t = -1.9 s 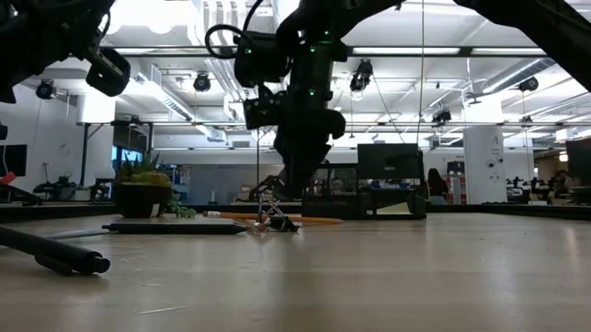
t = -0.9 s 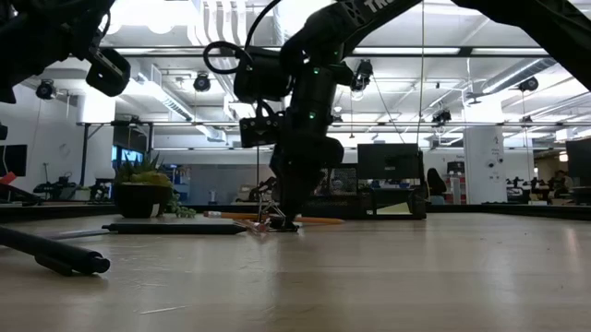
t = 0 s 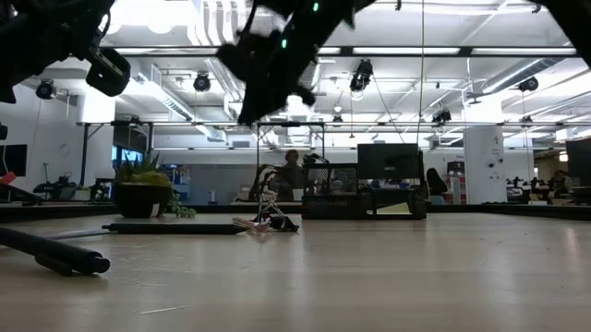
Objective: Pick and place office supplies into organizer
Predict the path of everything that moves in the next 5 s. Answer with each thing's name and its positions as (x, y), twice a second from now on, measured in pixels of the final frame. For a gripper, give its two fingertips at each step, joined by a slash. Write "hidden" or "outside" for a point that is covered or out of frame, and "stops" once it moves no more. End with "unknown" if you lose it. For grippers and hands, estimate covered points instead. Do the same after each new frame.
orange pencil: (248, 116) (313, 118) (314, 137) (315, 156) (317, 173) stops
robot's right gripper: (241, 123)/(242, 124) (305, 106)/(306, 106) (323, 134)/(324, 134) (326, 146)/(327, 145) (314, 155)/(324, 153) (291, 155)/(305, 161) (262, 208)/(284, 218) (262, 193)/(280, 202) (260, 191)/(274, 199) (257, 206)/(271, 213) (260, 208)/(266, 211)

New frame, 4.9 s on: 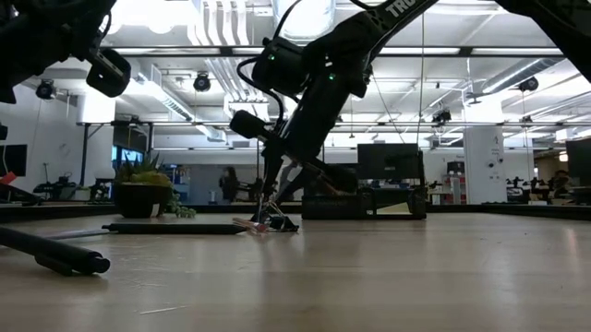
orange pencil: (249, 224) (249, 224) (249, 224) (249, 224) (249, 224) (249, 224) (249, 224) (249, 224) (253, 212) (258, 196) (273, 201)
binder clip: (266, 213) (265, 212) (290, 191) (344, 152) (344, 175) (340, 201) stops
black binder clip: (277, 220) (277, 220) (277, 220) (277, 220) (277, 220) (277, 220) (277, 220) (277, 220) (278, 204) (280, 184) (296, 186)
robot's right gripper: (259, 207)/(266, 211) (261, 209)/(265, 211) (259, 186)/(260, 186) (342, 144)/(343, 144) (332, 181)/(332, 181) (325, 184)/(332, 184) (277, 182)/(297, 192) (246, 191)/(275, 204) (255, 204)/(271, 210) (270, 198)/(270, 198) (332, 156)/(332, 156)

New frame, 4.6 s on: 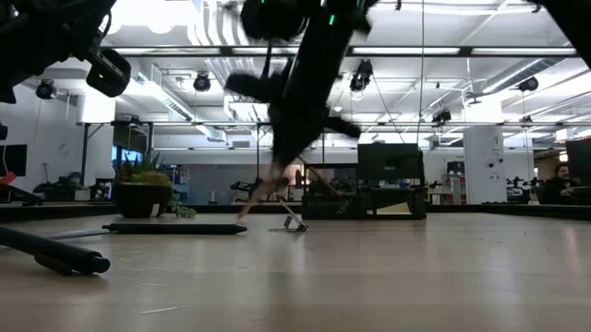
orange pencil: (259, 193) (277, 203) (295, 213) (308, 219) stops
black binder clip: (280, 180) (300, 187) (321, 194) (333, 201) stops
binder clip: (293, 222) (293, 222) (293, 222) (293, 222) (293, 222) (293, 222) (293, 222) (293, 222) (299, 222) (302, 197) (316, 171)
robot's right gripper: (276, 170)/(276, 171) (331, 160)/(332, 160) (328, 187)/(329, 187) (330, 189)/(331, 189) (316, 191)/(326, 187) (283, 186)/(314, 191) (261, 179)/(294, 188) (277, 212)/(307, 209) (286, 215)/(305, 212) (313, 208)/(314, 208) (321, 143)/(321, 143)

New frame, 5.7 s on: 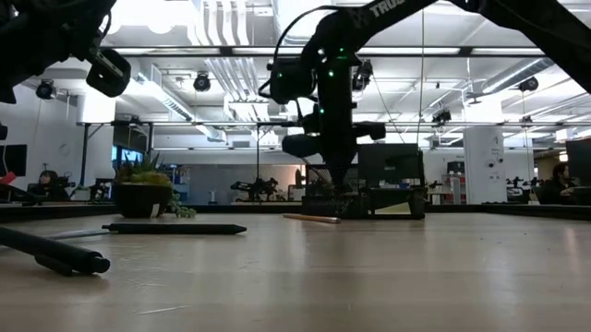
orange pencil: (311, 219) (311, 219) (311, 219) (311, 219) (311, 219) (311, 219) (305, 214) (279, 193) (281, 125) (331, 82) (364, 133)
binder clip: (339, 189) (339, 203) stops
robot's right gripper: (337, 184)/(337, 184) (335, 190)/(344, 187) (318, 196)/(333, 191) (314, 202)/(330, 200) (317, 205)/(332, 205) (323, 224)/(336, 223) (322, 228)/(325, 228) (310, 213)/(311, 213) (291, 123)/(292, 123) (361, 90)/(362, 89) (393, 129)/(393, 128)

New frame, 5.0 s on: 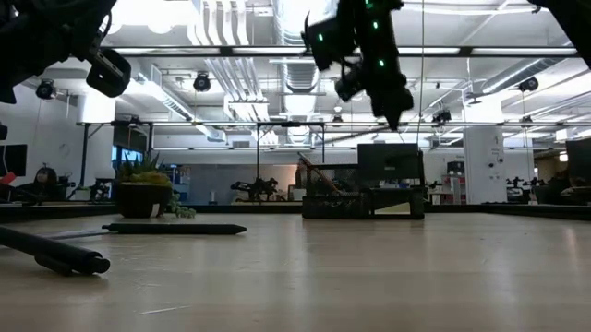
orange pencil: (364, 133) (363, 136) (361, 139) (359, 145) (356, 152) (352, 163) (348, 173) stops
robot's right gripper: (393, 129)/(393, 128) (393, 122)/(392, 121) (394, 120)/(393, 120) (395, 127)/(394, 126) (382, 130)/(382, 130) (368, 137)/(362, 133) (341, 131)/(333, 124) (219, 140)/(223, 145) (165, 198)/(172, 198) (150, 227)/(159, 226) (158, 238)/(167, 238)

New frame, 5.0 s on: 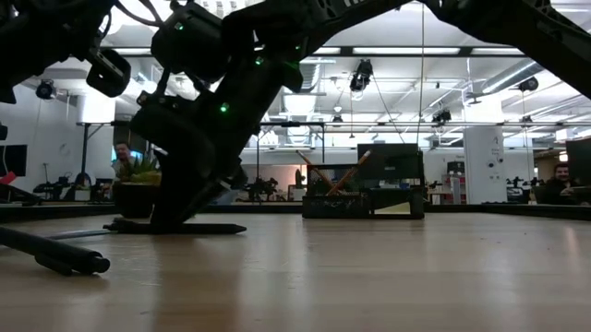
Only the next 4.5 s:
black pen: (175, 228) (179, 228) (146, 199) (203, 201) (210, 221) (210, 221) (213, 221) (232, 221) (231, 218) (234, 167)
robot's right gripper: (158, 238)/(167, 238) (166, 245)/(169, 245) (130, 193)/(132, 194) (211, 124)/(212, 124) (234, 146)/(234, 147) (194, 184)/(214, 190) (190, 209)/(213, 211) (228, 234)/(238, 232) (229, 226)/(230, 226) (222, 176)/(223, 176)

